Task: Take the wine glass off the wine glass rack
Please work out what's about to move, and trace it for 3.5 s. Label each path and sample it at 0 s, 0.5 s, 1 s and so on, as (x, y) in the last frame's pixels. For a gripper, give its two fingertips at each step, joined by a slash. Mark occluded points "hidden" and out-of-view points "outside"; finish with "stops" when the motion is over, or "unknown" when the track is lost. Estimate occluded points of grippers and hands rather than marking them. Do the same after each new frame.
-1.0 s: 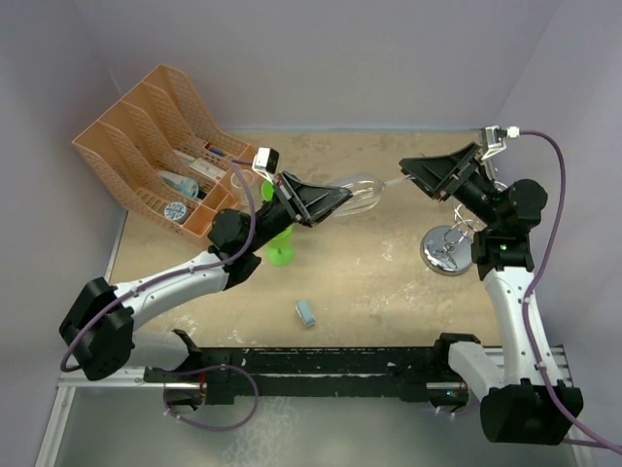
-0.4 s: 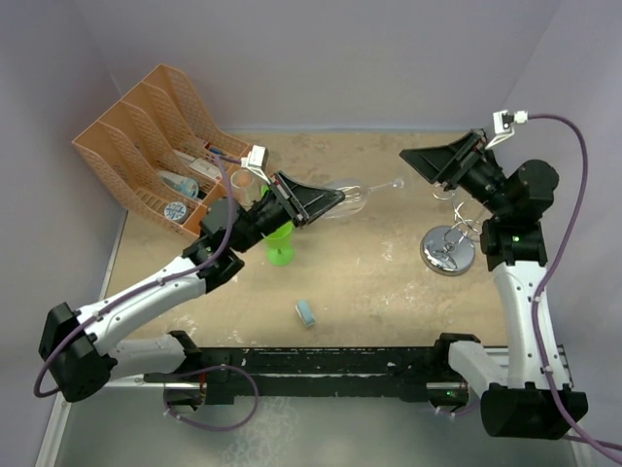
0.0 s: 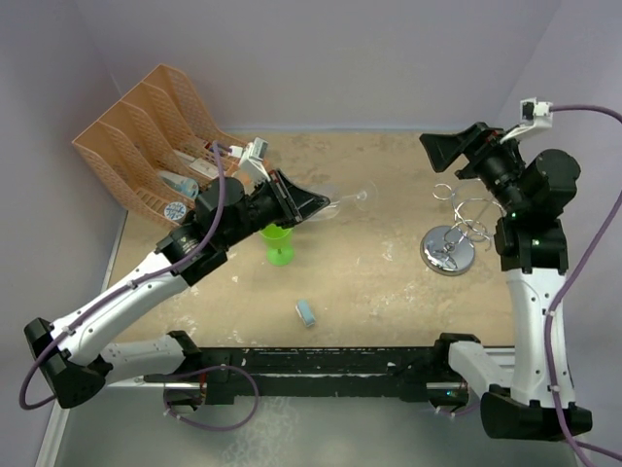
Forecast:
clear wine glass: (333, 202) (332, 214) (324, 231) (319, 236) (313, 240) stops
robot's left gripper: (326, 200)/(328, 199) (343, 219)/(345, 219) (340, 237)/(342, 238) (333, 245)/(335, 246) (323, 240)/(329, 241) (314, 216)/(340, 223) (239, 136)/(283, 137) (150, 135)/(191, 128)
robot's right gripper: (425, 135)/(455, 135) (490, 154)/(543, 154) (496, 162)/(551, 164) (505, 167)/(562, 172) (507, 169)/(564, 174) (509, 170)/(568, 174) (522, 166)/(584, 169) (516, 159)/(578, 160)

